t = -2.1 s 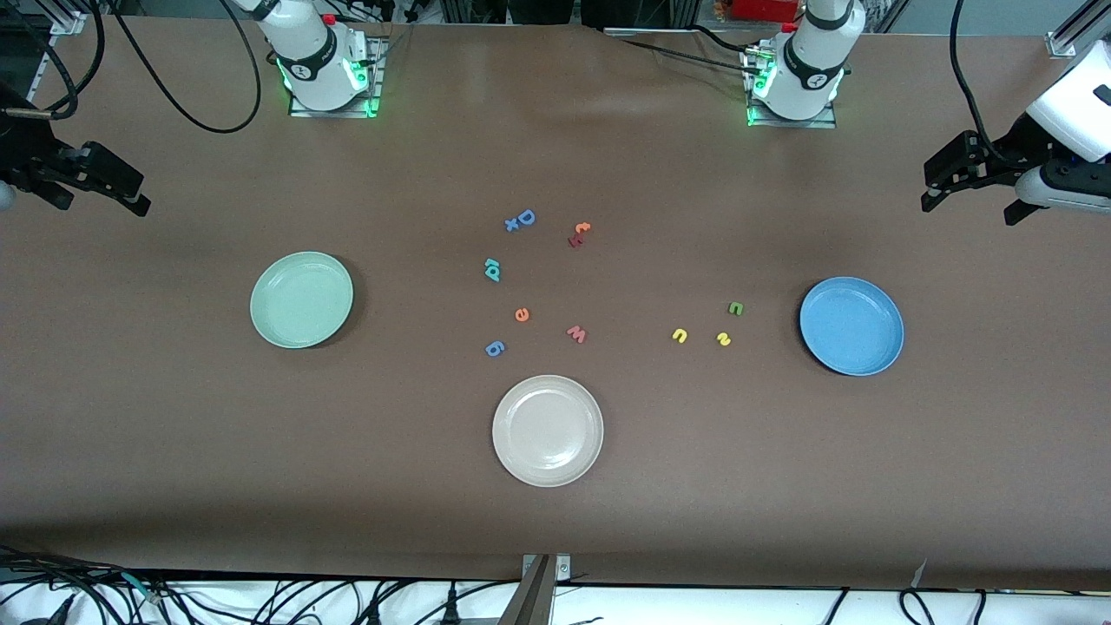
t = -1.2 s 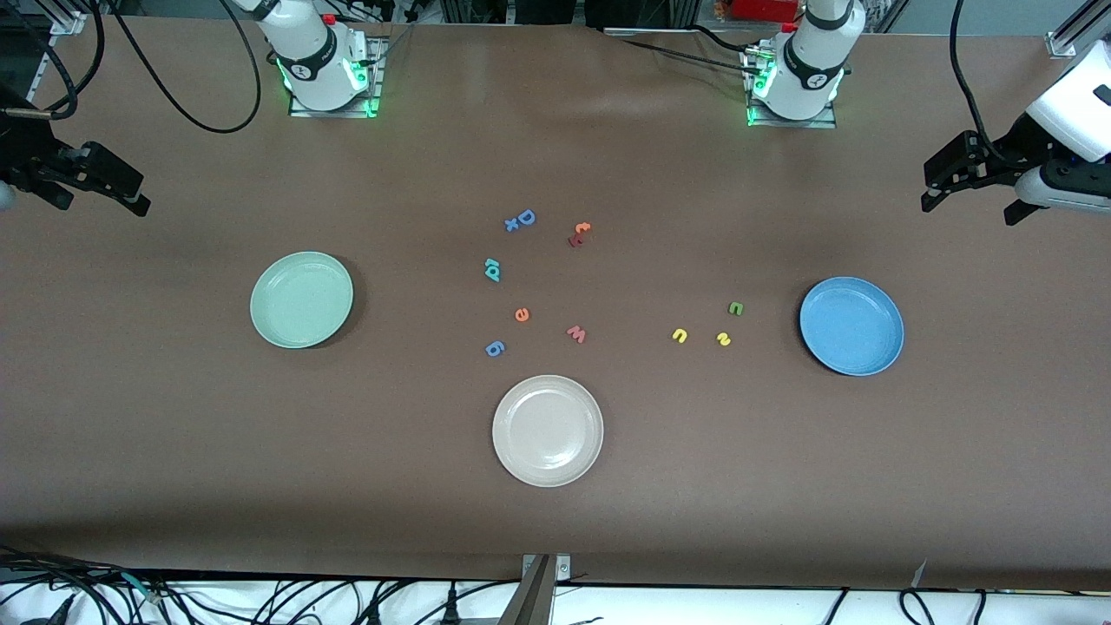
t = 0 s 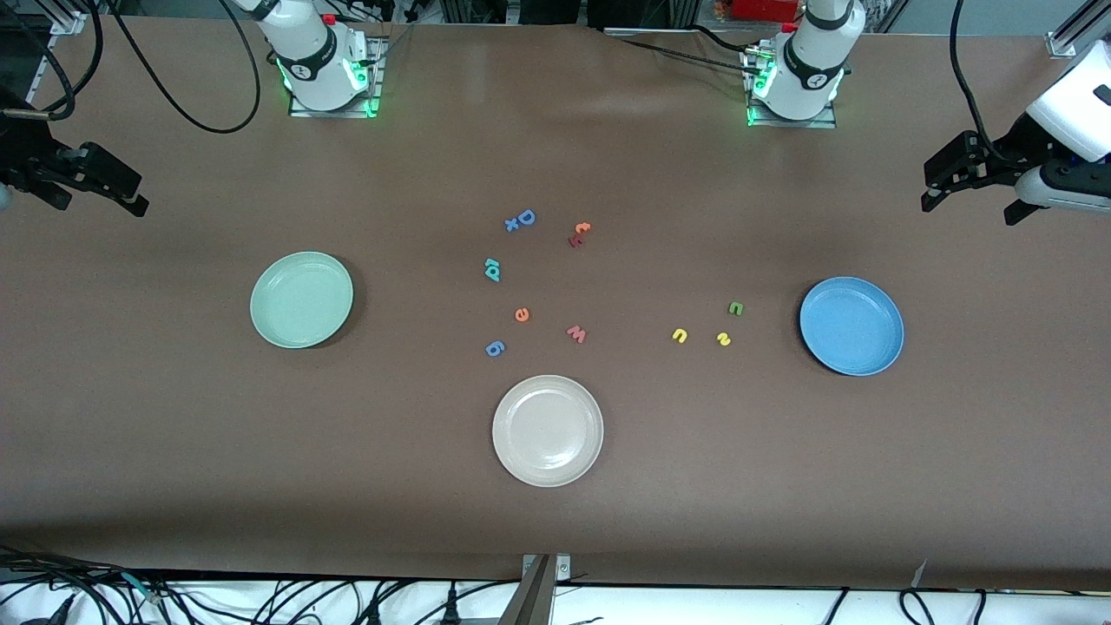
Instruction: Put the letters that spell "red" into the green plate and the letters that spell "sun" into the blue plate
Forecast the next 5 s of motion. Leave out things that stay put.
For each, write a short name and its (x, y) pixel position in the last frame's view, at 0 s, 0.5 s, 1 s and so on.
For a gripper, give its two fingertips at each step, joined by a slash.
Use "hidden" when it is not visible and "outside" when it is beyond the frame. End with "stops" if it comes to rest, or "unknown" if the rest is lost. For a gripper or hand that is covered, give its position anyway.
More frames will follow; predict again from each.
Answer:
robot's left gripper: (926, 205)/(1002, 217) (926, 205)/(1002, 217) (926, 205)/(1002, 217) (926, 205)/(1002, 217) (926, 205)/(1002, 217) (923, 209)/(998, 221) (894, 233)/(964, 245) (839, 244)/(904, 257) (774, 252)/(834, 260) (734, 268)/(786, 277) (711, 298)/(759, 307)
robot's right gripper: (71, 204)/(142, 210) (71, 204)/(142, 210) (71, 204)/(141, 211) (69, 204)/(140, 211) (69, 204)/(139, 211) (75, 205)/(145, 212) (181, 220)/(246, 224) (328, 247)/(386, 254) (410, 268)/(458, 273) (450, 278)/(488, 282) (467, 282)/(501, 284)

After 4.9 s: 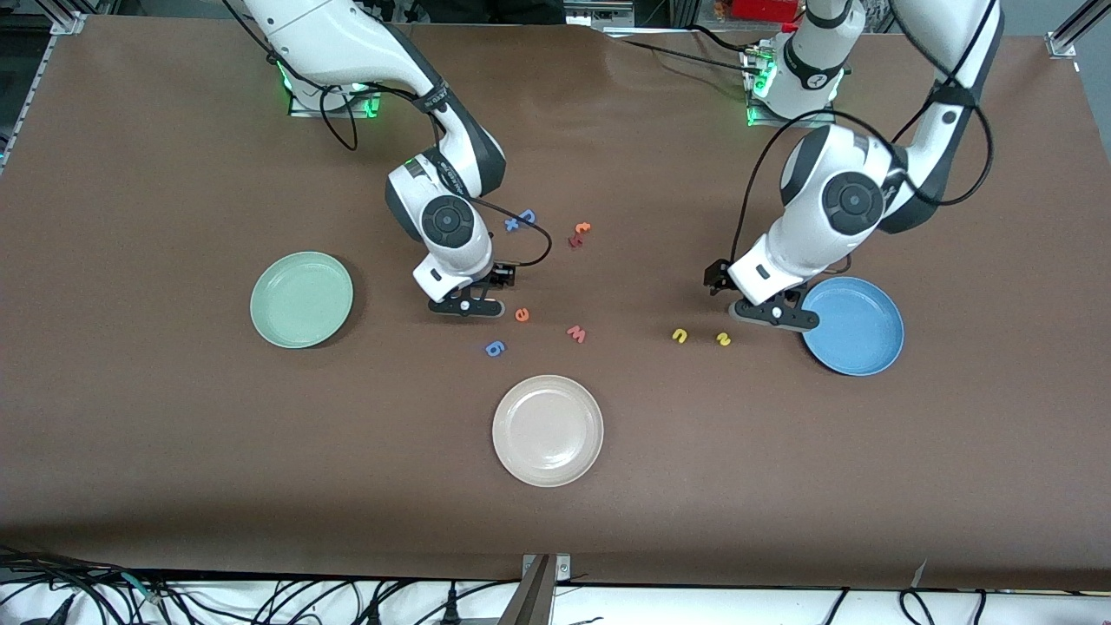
robot's left gripper: (714, 290)/(762, 299) (715, 316)/(761, 328) (718, 327)/(762, 339) (707, 328)/(746, 340) (711, 329)/(750, 348) (705, 322)/(739, 349) (700, 314)/(728, 344) (711, 317)/(739, 347) stops
robot's right gripper: (464, 283)/(498, 285) (472, 278)/(503, 279) (482, 277)/(499, 278) (484, 278)/(498, 279) (435, 284)/(450, 285) (339, 288)/(356, 288) (292, 290)/(308, 290) (292, 292)/(318, 293) (287, 301)/(335, 301) (377, 273)/(423, 282) (456, 262)/(493, 280)

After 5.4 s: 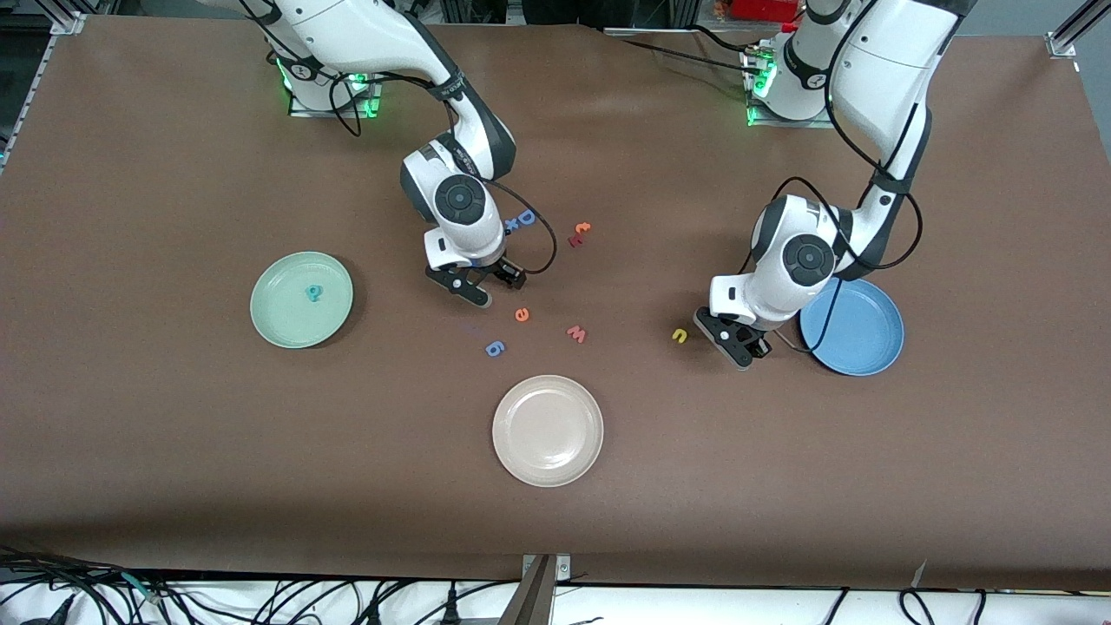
robot's left gripper: (719, 335)/(728, 345) (726, 343)/(736, 353) (795, 348)/(807, 357) (823, 335)/(834, 344) (833, 330)/(844, 339) (823, 321)/(853, 346) (796, 313)/(834, 342) (727, 298)/(763, 322) (730, 299)/(760, 318) stops
robot's right gripper: (477, 265)/(510, 284) (474, 264)/(503, 280) (477, 260)/(504, 274) (488, 261)/(500, 268) (485, 265)/(496, 271) (417, 275)/(430, 280) (324, 288)/(339, 290) (265, 299)/(280, 301) (267, 302)/(294, 304) (299, 297)/(346, 297) (387, 288)/(431, 296)

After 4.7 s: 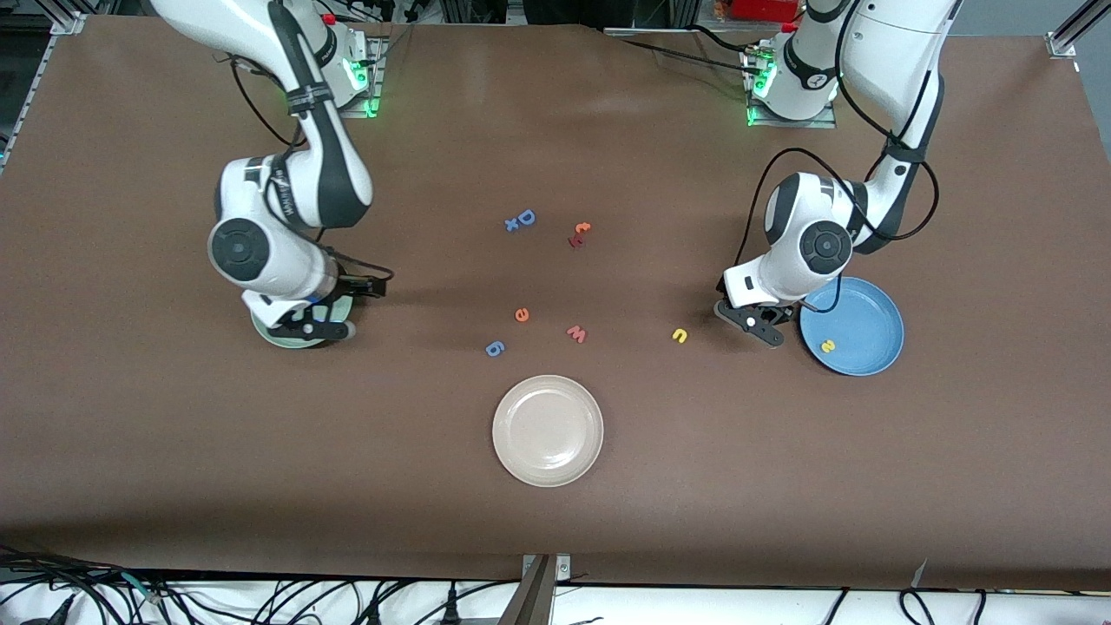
robot's left gripper: (725, 298)/(753, 315) (724, 298)/(751, 314) (726, 300)/(748, 314) (731, 305)/(743, 313) (732, 308)/(743, 315) (795, 327)/(806, 335) (836, 329)/(847, 339) (831, 317)/(862, 348) (794, 318)/(833, 347) (713, 317)/(754, 344) (678, 320)/(716, 343)
robot's right gripper: (328, 291)/(374, 293) (416, 286)/(459, 298) (474, 293)/(513, 308) (492, 308)/(528, 321) (496, 311)/(530, 323) (506, 312)/(530, 320) (514, 315)/(527, 319) (483, 307)/(496, 310) (377, 297)/(392, 297) (298, 276)/(312, 276) (272, 273)/(289, 272)

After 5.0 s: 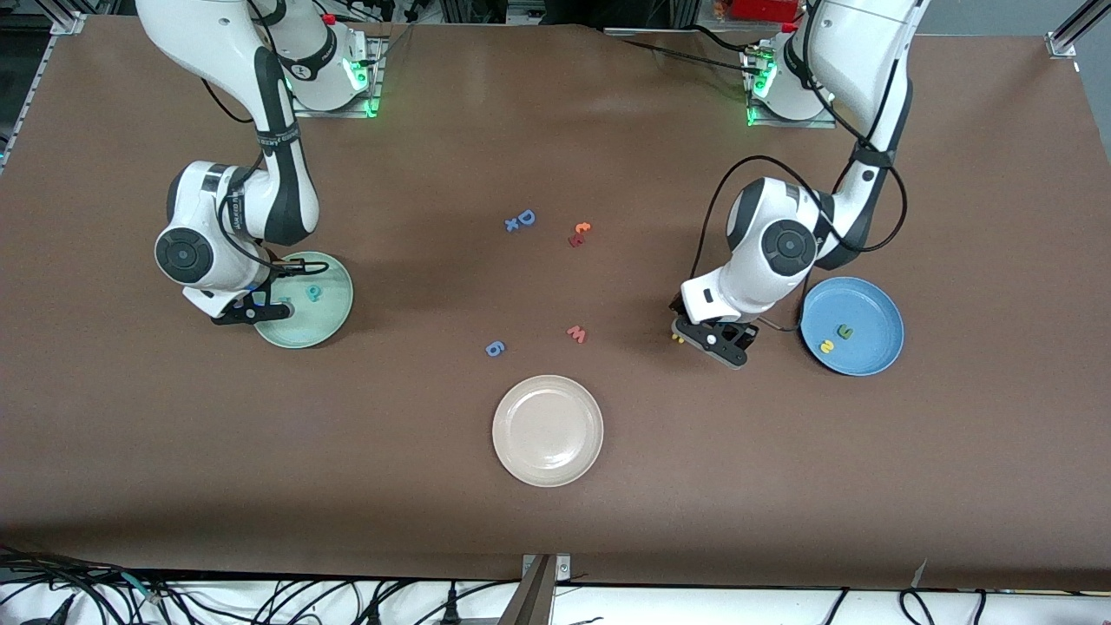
robot's left gripper: (679, 319)/(718, 343) (666, 327)/(699, 348) (661, 330)/(691, 350) (662, 330)/(692, 350) (667, 323)/(696, 342) (676, 329)/(690, 338) (678, 330)/(689, 337) (731, 348)/(742, 356) (810, 351)/(820, 361) (834, 338)/(844, 348) (832, 323)/(856, 350)
robot's right gripper: (273, 273)/(289, 272) (256, 280)/(302, 276) (228, 284)/(280, 279) (176, 266)/(236, 261) (156, 248)/(218, 233) (147, 230)/(212, 227) (100, 213)/(165, 211) stops

